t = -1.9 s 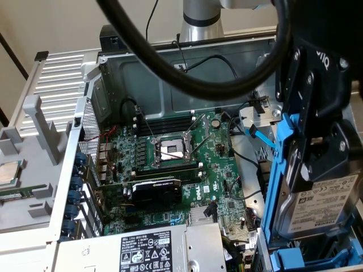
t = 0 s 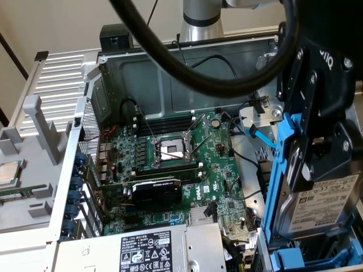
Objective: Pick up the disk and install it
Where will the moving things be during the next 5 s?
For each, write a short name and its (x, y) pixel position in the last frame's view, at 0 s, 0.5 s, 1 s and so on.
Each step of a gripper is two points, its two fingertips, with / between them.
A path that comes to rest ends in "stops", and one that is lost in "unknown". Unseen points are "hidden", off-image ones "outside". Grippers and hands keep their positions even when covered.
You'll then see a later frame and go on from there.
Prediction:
hard disk in blue caddy: (313, 182) (313, 183) (313, 183) (313, 184) (313, 185) (312, 185) (312, 186) (311, 188) (310, 190) (309, 194) (307, 210)
black robot gripper: (300, 189)/(293, 169) (300, 190)/(293, 170) (300, 191)/(294, 171) (301, 192)/(294, 172) (300, 193)/(294, 173) (300, 194)/(293, 173) (299, 194)/(293, 174) (298, 196)/(292, 175) (297, 197)/(291, 176) (297, 198)/(290, 176) (301, 199)/(292, 171)

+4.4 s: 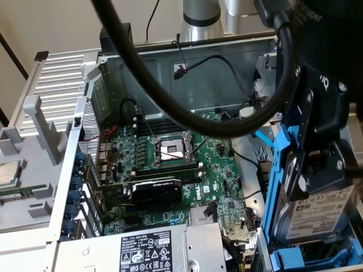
hard disk in blue caddy: (310, 191) (308, 207) (306, 222) (304, 238) (303, 241) stops
black robot gripper: (297, 198)/(290, 177) (300, 199)/(291, 172) (304, 199)/(293, 168) (308, 200)/(294, 164) (313, 199)/(299, 162) (319, 198)/(304, 161) (324, 197)/(309, 159) (330, 189)/(315, 153) (336, 179)/(321, 146) (342, 173)/(327, 141) (349, 171)/(334, 140)

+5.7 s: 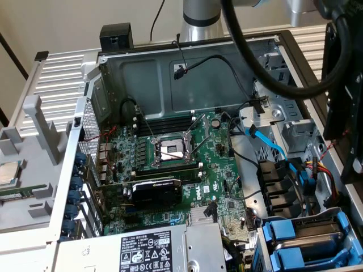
black robot gripper: (350, 180)/(332, 141) (344, 183)/(327, 143) (338, 186)/(323, 145) (333, 189)/(320, 148) (328, 191)/(316, 151) (322, 193)/(312, 154) (317, 193)/(309, 156) (314, 190)/(306, 157) (311, 188)/(304, 158) (308, 185)/(301, 159) (305, 182)/(299, 161)

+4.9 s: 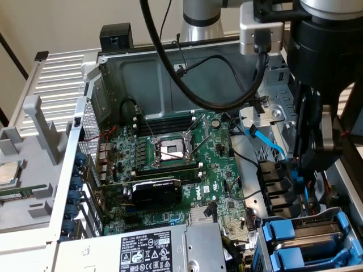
black robot gripper: (305, 182)/(299, 160) (305, 181)/(300, 164) (307, 180)/(302, 164) (311, 179)/(305, 163) (313, 180)/(307, 163) (314, 181)/(308, 165) (315, 183)/(309, 166) (317, 184)/(310, 164) (320, 185)/(312, 159) (325, 184)/(316, 154) (328, 186)/(319, 155)

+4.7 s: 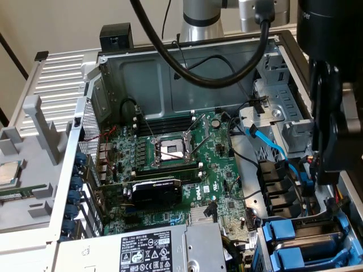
black robot gripper: (327, 184)/(318, 152) (328, 188)/(319, 156) (329, 193)/(320, 160) (330, 198)/(320, 163) (330, 201)/(320, 166) (330, 203)/(320, 167) (330, 205)/(320, 169) (331, 206)/(320, 170) (331, 209)/(320, 173) (330, 213)/(319, 177) (330, 219)/(318, 182)

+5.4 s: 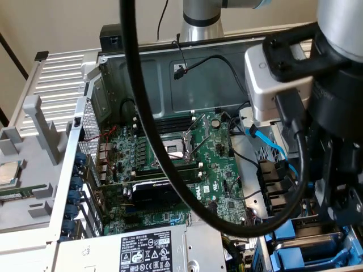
black robot gripper: (330, 224)/(318, 187) (332, 230)/(319, 192) (333, 236)/(320, 198) (334, 241)/(321, 202) (337, 244)/(323, 206) (341, 246)/(327, 208) (345, 249)/(330, 211) (347, 251)/(332, 214) (349, 254)/(335, 217) (351, 256)/(336, 220) (351, 259)/(337, 222)

